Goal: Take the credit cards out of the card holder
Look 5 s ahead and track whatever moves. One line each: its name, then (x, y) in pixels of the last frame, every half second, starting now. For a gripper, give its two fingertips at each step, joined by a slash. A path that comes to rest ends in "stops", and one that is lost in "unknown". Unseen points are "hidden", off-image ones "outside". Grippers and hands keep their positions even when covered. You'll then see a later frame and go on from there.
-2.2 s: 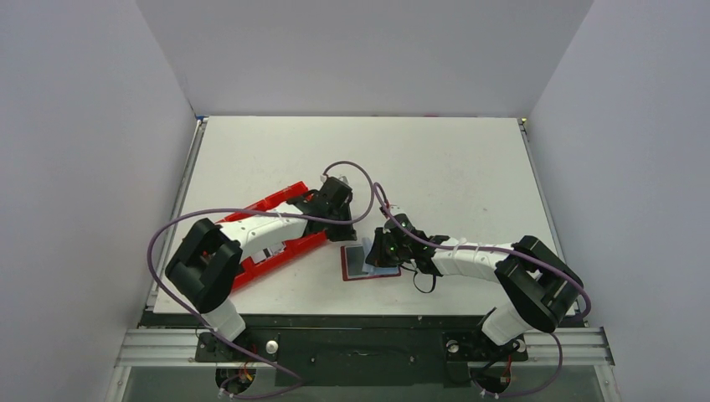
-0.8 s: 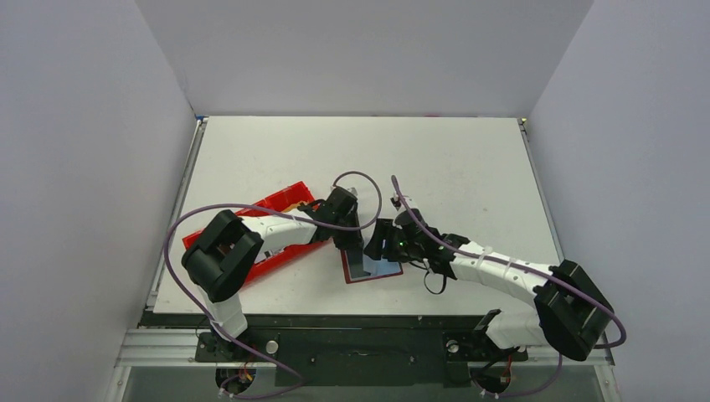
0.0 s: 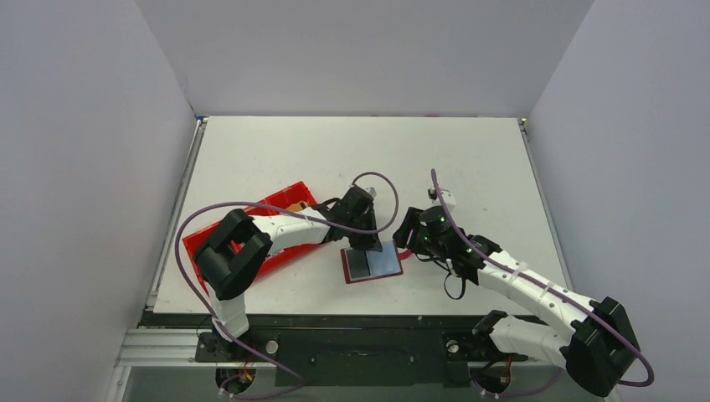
robot's left gripper: (382, 249)/(382, 249) (358, 241)/(359, 241) (343, 254)/(343, 254) (346, 257)/(346, 257) stops
robot's right gripper: (395, 236)/(409, 239) (383, 244)/(397, 247) (362, 253)/(370, 254) (360, 257)/(365, 258) (360, 256)/(366, 258) (362, 255)/(370, 257) (366, 257)/(368, 258) stops

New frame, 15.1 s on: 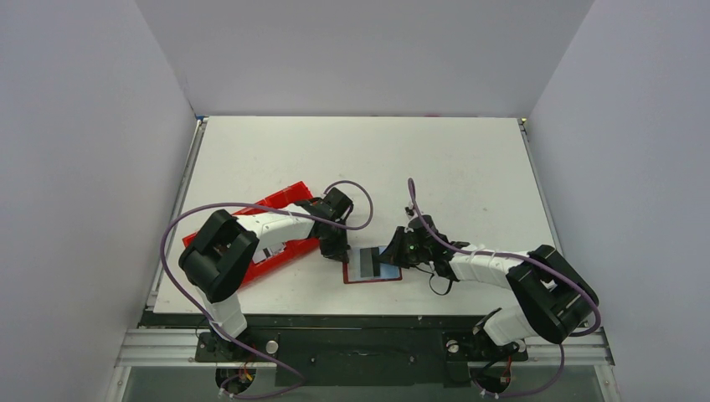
robot's left gripper: (348, 263)/(348, 263) (348, 261)/(348, 261) (351, 255)/(353, 255) (360, 256)/(360, 256) stops
robot's right gripper: (379, 258)/(379, 258) (381, 258)/(381, 258) (380, 258)/(380, 258) (380, 258)/(380, 258) (383, 256)/(383, 256) (388, 254)/(388, 254) (389, 251)/(390, 252) (385, 255)/(389, 256) (381, 258)/(384, 259) (383, 257)/(383, 257) (393, 250)/(393, 250)

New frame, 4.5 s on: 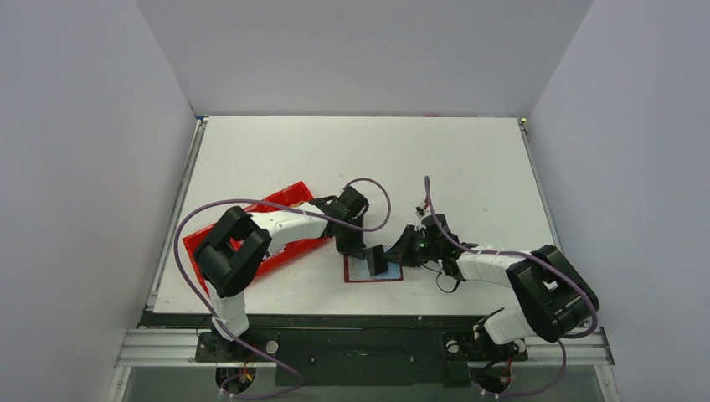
black credit card: (376, 260) (383, 257) (389, 253) (379, 237) (369, 221) (363, 218) (359, 218) (311, 222) (237, 229) (225, 248) (221, 260)
robot's left gripper: (364, 258)/(364, 258) (364, 257)/(364, 257) (359, 251)/(367, 250) (350, 225)/(360, 221) (356, 223)/(364, 218) (361, 220)/(362, 220) (362, 220)/(362, 220) (328, 215)/(328, 215) (252, 229)/(252, 229) (219, 246)/(219, 246) (226, 253)/(226, 253)
robot's right gripper: (384, 256)/(384, 256) (394, 250)/(394, 250) (395, 249)/(395, 249) (387, 233)/(387, 233) (377, 215)/(377, 215) (370, 215)/(370, 215) (367, 215)/(375, 224) (384, 212)/(399, 222) (392, 218)/(410, 227) stops

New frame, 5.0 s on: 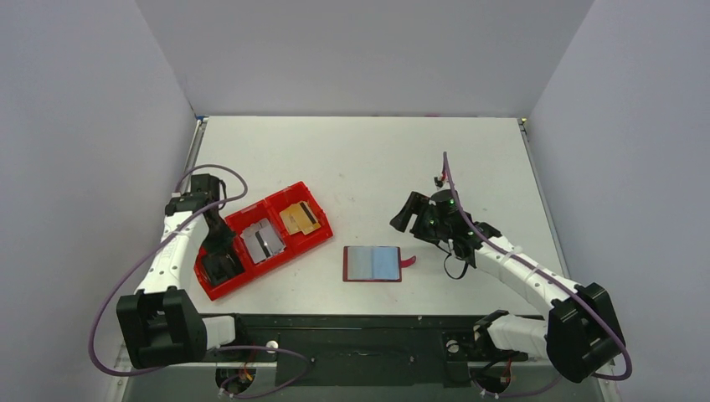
robot's left gripper: (226, 253)/(226, 253) (222, 252)/(230, 246) (218, 238)/(230, 228) (264, 230)/(279, 222) (328, 243)/(343, 241) (339, 263)/(353, 262) (343, 267)/(359, 265) (347, 266)/(360, 264) (355, 258)/(363, 257) (367, 249)/(382, 248) (369, 253)/(387, 252)
robot's right gripper: (392, 222)/(411, 229) (392, 222)/(410, 230) (392, 223)/(410, 231) (394, 232)/(414, 239) (397, 240)/(417, 246) (390, 254)/(404, 257) (394, 264)/(401, 266) (394, 261)/(395, 262) (391, 259)/(391, 259) stops

